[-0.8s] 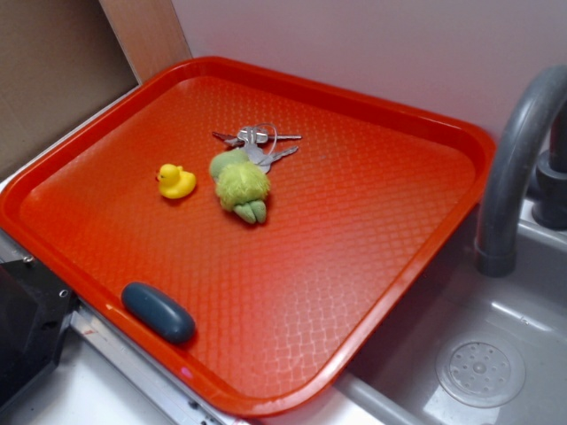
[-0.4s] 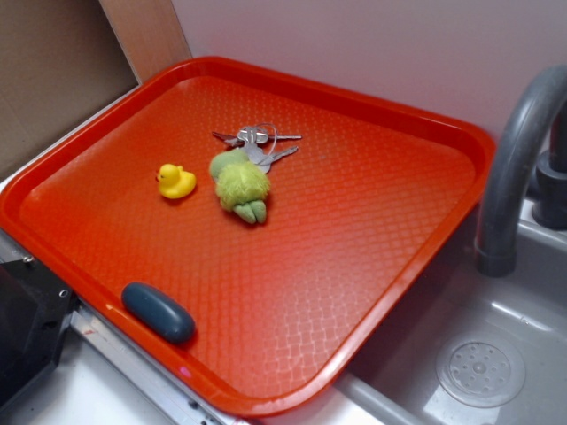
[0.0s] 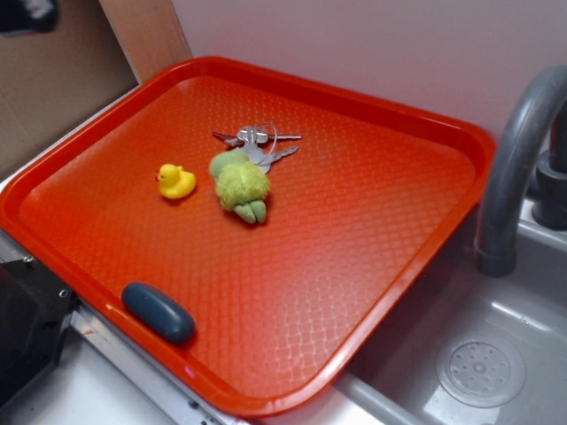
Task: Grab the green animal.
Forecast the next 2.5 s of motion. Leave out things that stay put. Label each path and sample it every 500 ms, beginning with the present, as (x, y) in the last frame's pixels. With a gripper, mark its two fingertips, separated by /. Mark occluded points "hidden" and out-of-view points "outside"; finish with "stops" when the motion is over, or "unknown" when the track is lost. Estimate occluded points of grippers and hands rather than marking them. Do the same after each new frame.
green plush animal: (240, 185) (240, 185) (240, 185) (240, 185) (255, 178) (240, 182)
robot's right gripper: outside/(38, 27) (124, 99)/(203, 76) (192, 147)/(268, 124) (222, 185)/(294, 170) (233, 202)/(301, 191) (239, 204)/(293, 199)

